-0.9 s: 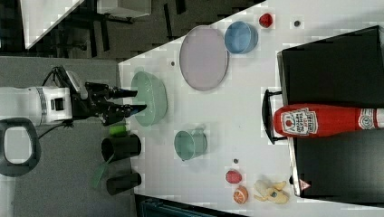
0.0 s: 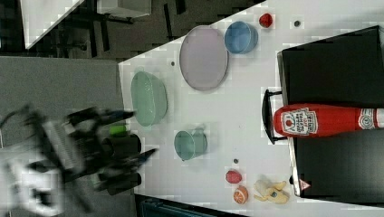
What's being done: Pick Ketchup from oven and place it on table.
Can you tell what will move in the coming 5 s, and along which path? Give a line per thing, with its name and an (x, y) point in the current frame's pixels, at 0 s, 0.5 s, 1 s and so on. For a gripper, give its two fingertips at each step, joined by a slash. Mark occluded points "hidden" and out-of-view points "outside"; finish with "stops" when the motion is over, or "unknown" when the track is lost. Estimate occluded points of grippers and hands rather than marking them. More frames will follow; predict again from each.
red ketchup bottle: (329, 120) (329, 120) (323, 120) (298, 118) (273, 117) (248, 117) (224, 119) (200, 122) (201, 123) (217, 124) (232, 125)
robot gripper: (135, 113)/(158, 149) (227, 112)/(238, 152) (292, 110)/(296, 152) (276, 107)/(280, 145) (260, 104)/(264, 138) (242, 102)/(248, 132) (219, 107)/(228, 130) (196, 112)/(208, 129) (191, 107)/(203, 124) (195, 98)/(208, 116) (189, 86)/(203, 107)

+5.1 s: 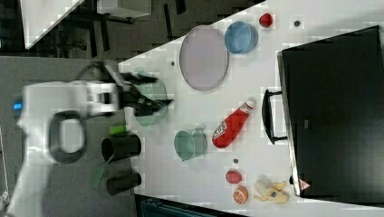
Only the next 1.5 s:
robot gripper: (158, 79)/(173, 101) (150, 84)/(164, 108) (143, 89)/(155, 114) (137, 93)/(149, 119)

